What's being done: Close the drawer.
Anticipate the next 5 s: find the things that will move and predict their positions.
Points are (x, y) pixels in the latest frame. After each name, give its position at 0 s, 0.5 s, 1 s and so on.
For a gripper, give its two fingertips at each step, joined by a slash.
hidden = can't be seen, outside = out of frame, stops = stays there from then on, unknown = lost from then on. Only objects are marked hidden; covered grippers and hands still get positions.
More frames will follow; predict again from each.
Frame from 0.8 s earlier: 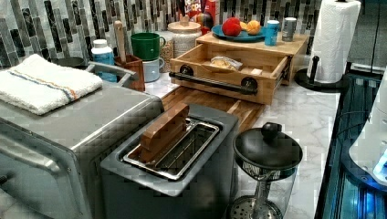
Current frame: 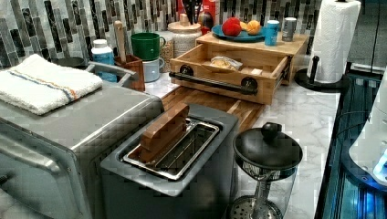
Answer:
wooden drawer with black handle: (232, 71) (232, 71) (232, 71) (232, 71) (232, 71) (232, 71) (234, 69) (237, 67) (241, 64) (245, 60) (251, 56)
black robot gripper: (191, 24)/(196, 23) (179, 30)/(198, 26) (187, 47)/(199, 41) (183, 62)/(187, 58) (189, 80)/(191, 76) (200, 99)/(201, 96) (206, 99)/(207, 96) (212, 95)/(213, 92) (217, 90)/(218, 88) (224, 83)/(226, 81) (233, 75)/(234, 73)

